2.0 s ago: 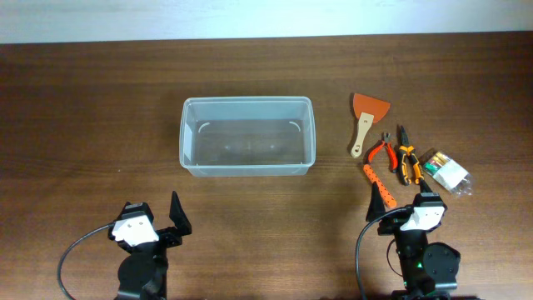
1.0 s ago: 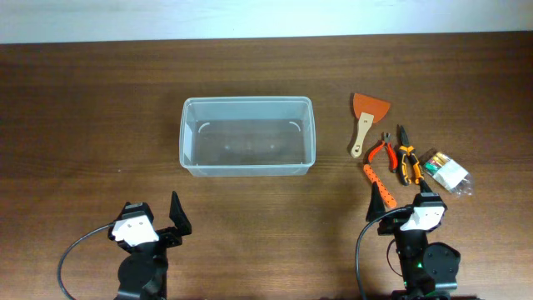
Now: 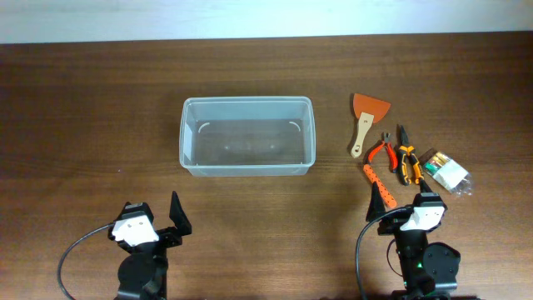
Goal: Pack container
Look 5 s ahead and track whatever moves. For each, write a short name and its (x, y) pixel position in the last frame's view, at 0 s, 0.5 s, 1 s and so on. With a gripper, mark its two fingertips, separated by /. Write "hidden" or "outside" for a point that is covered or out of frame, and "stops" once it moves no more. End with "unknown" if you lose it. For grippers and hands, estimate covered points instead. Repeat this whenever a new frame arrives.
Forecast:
orange scraper with wooden handle: (369, 122) (369, 122) (369, 122) (369, 122) (369, 122) (369, 122) (369, 122) (369, 123) (369, 111) (349, 63) (268, 106)
robot's right gripper: (376, 184)/(419, 182) (379, 177)/(421, 177) (384, 107)/(430, 111) (360, 85)/(399, 91) (363, 104)/(386, 113) (351, 121)/(375, 129) (348, 131)/(372, 139) (355, 137)/(371, 142) (361, 134)/(367, 135) (349, 59)/(354, 57) (273, 113)/(274, 108)

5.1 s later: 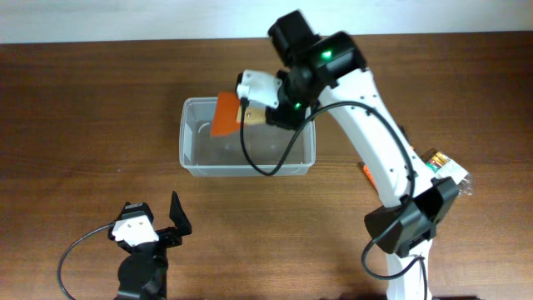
orange scraper with wooden handle: (252, 115) (255, 145) (259, 152) stops
orange bit holder strip: (380, 186) hidden (380, 186) (380, 186) (379, 186) (379, 187) (378, 187) (381, 160) (349, 114) (276, 93) (243, 126)
robot's right gripper: (269, 123)/(269, 118) (266, 147)/(267, 141) (266, 161)/(279, 130) (350, 124)/(386, 108) (362, 167)/(394, 161) (363, 188)/(388, 183) (372, 189)/(381, 187) (376, 185)/(379, 185) (352, 83)/(356, 81) (252, 96)/(253, 92) (239, 134)/(240, 131)

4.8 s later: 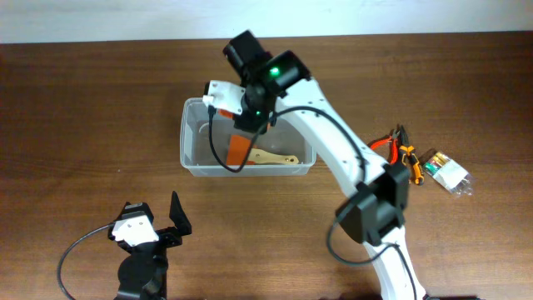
orange bit holder strip: (245, 119) (239, 137) (235, 148) stops
robot's right gripper: (240, 123)/(241, 120) (235, 148)/(239, 124) (274, 118)/(301, 91) (382, 84)/(425, 86) (391, 129)/(424, 131) (386, 154)/(416, 155) (367, 136)/(387, 144) (367, 125)/(381, 136) (367, 140)/(380, 152) (368, 141)/(380, 154) (373, 143)/(377, 149)

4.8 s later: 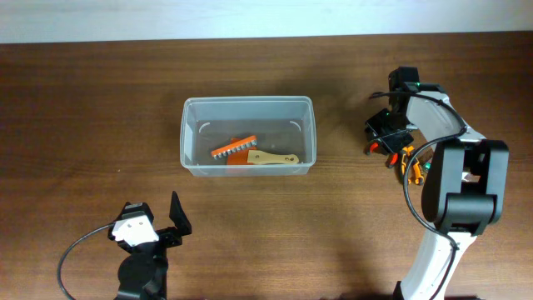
small red-handled cutters: (384, 148) (385, 148) (385, 148) (386, 149) (386, 121) (386, 92) (316, 93) (267, 104) (265, 124) (267, 134) (268, 135)
robot's right gripper: (370, 141)/(379, 151) (374, 145)/(375, 147) (370, 142)/(382, 157) (376, 147)/(379, 151) (377, 145)/(378, 147) (372, 88)/(374, 90) (303, 83)/(304, 82) (262, 111)/(262, 111) (259, 144)/(266, 132) (289, 132)/(313, 111) (397, 113)/(435, 109)

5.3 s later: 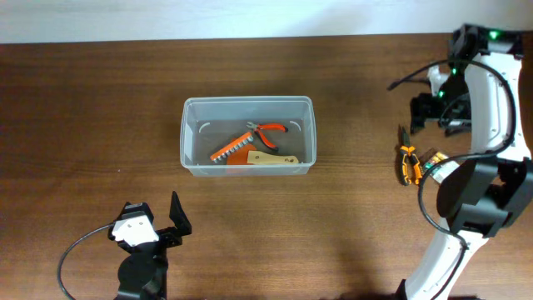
orange and black needle-nose pliers: (409, 157) (409, 157) (409, 157) (409, 157) (407, 156) (406, 155) (395, 151) (339, 142) (284, 132) (241, 127) (245, 140)
robot's right gripper: (411, 133)/(441, 135) (393, 168)/(417, 170) (390, 172)/(409, 174) (388, 175)/(404, 176) (392, 174)/(399, 175) (392, 170)/(399, 171) (393, 168)/(397, 169) (396, 142)/(398, 142) (322, 92)/(323, 90) (254, 142)/(254, 139) (256, 158)/(259, 140)

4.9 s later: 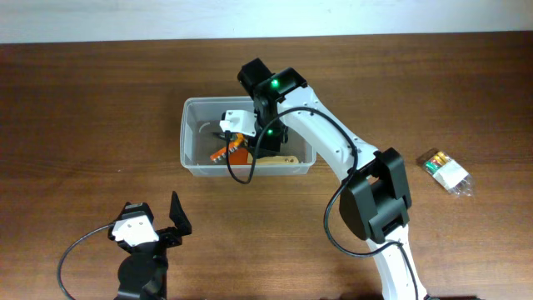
clear packet of colorful bits: (446, 172) (446, 172) (446, 172) (446, 172) (446, 172) (446, 172) (446, 172) (443, 171) (408, 153) (326, 126) (265, 120)
robot's right gripper: (256, 158)/(257, 142) (284, 135)/(298, 110) (424, 104)/(460, 93) (456, 140)/(488, 136) (436, 170)/(466, 160) (442, 171)/(471, 161) (429, 175)/(455, 166) (431, 173)/(442, 169) (418, 137)/(431, 132) (317, 90)/(328, 77) (250, 124)/(256, 107)

